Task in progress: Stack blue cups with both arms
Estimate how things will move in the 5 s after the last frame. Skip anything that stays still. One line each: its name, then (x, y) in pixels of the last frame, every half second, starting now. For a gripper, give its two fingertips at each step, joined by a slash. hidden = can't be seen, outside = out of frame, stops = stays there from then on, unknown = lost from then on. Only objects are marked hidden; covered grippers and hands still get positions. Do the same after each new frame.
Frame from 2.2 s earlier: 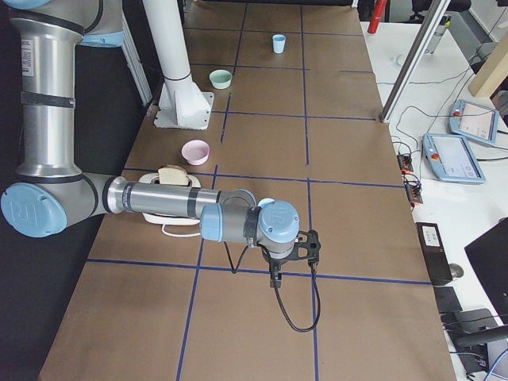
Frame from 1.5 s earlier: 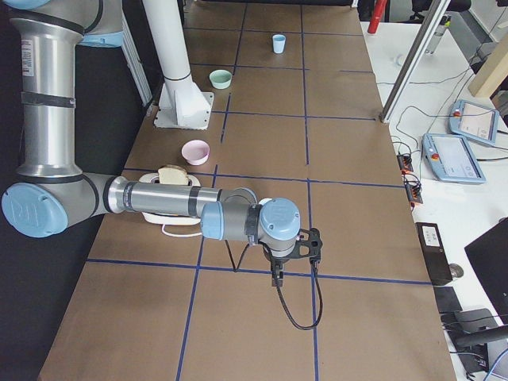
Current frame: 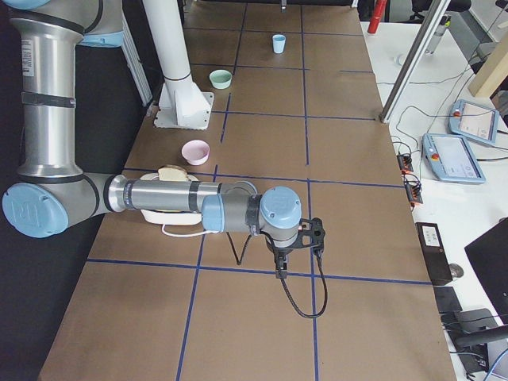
light blue cup: (279, 44) (279, 44) (279, 44) (278, 44) (277, 44) (276, 50) (276, 69) (276, 88) (275, 98) (274, 106) (274, 106)
robot's left gripper: (280, 5)/(281, 12) (279, 21)/(281, 28) (276, 30)/(277, 37) (274, 35)/(275, 41) (274, 40)/(274, 40) (275, 40)/(275, 40) (281, 48)/(281, 49) (273, 84)/(274, 85) (269, 98)/(269, 99) (269, 99)/(270, 101) (268, 94)/(272, 102)

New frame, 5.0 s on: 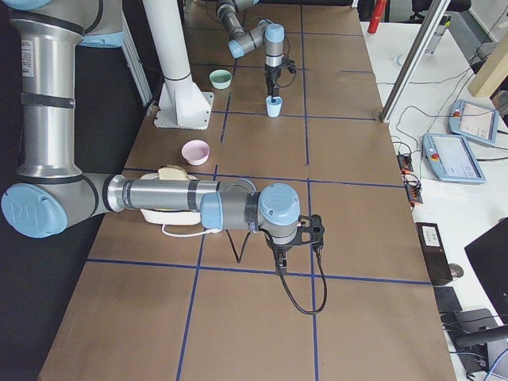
light blue cup: hidden hidden hidden (268, 211) (268, 211) (268, 211) (268, 211) (269, 210) (274, 196) (279, 179) (280, 142)
robot's left gripper: (268, 94)/(272, 102) (265, 75)/(269, 84) (269, 50)/(271, 59) (272, 34)/(272, 42) (272, 30)/(272, 39) (272, 30)/(272, 38) (272, 29)/(271, 38) (271, 29)/(271, 38) (271, 29)/(271, 38) (271, 29)/(271, 38) (274, 26)/(272, 35)
robot's right gripper: (281, 238)/(281, 267) (283, 235)/(283, 264) (290, 215)/(288, 242) (278, 204)/(276, 229) (271, 204)/(270, 227) (268, 206)/(267, 228) (266, 210)/(264, 232) (265, 214)/(265, 227) (266, 216)/(266, 217) (280, 186)/(280, 187) (294, 131)/(294, 131)

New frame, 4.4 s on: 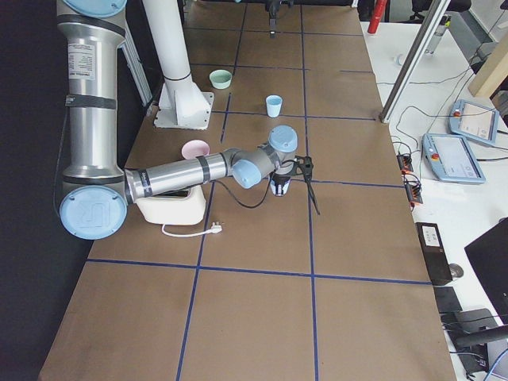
light blue cup: (279, 183) (280, 146) (281, 110) (280, 90) (277, 88) (276, 91) (275, 96) (274, 101) stops
robot's left gripper: (271, 29)/(271, 38) (273, 27)/(271, 36) (283, 19)/(280, 28) (291, 10)/(287, 19) (292, 3)/(288, 11) (291, 2)/(287, 10) (291, 2)/(287, 10) outside/(287, 8) outside outside outside
robot's right gripper: (278, 192)/(278, 193) (294, 137)/(294, 138) (286, 103)/(286, 104) (277, 94)/(276, 94) (275, 92)/(275, 93) (274, 93)/(274, 94) (274, 89)/(272, 98) (282, 87)/(280, 102) (296, 114)/(298, 131) (300, 155)/(305, 174) (303, 201)/(309, 225)

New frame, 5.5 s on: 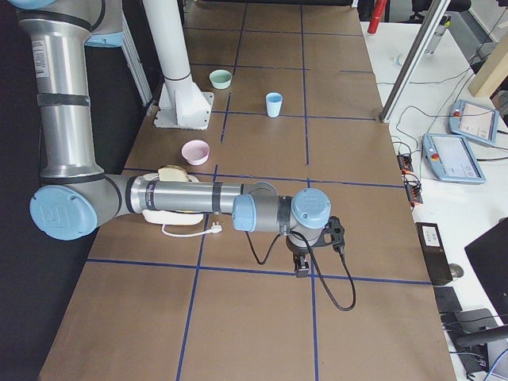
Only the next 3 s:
robot's right gripper: (294, 240)/(298, 269) (275, 247)/(277, 276) stops

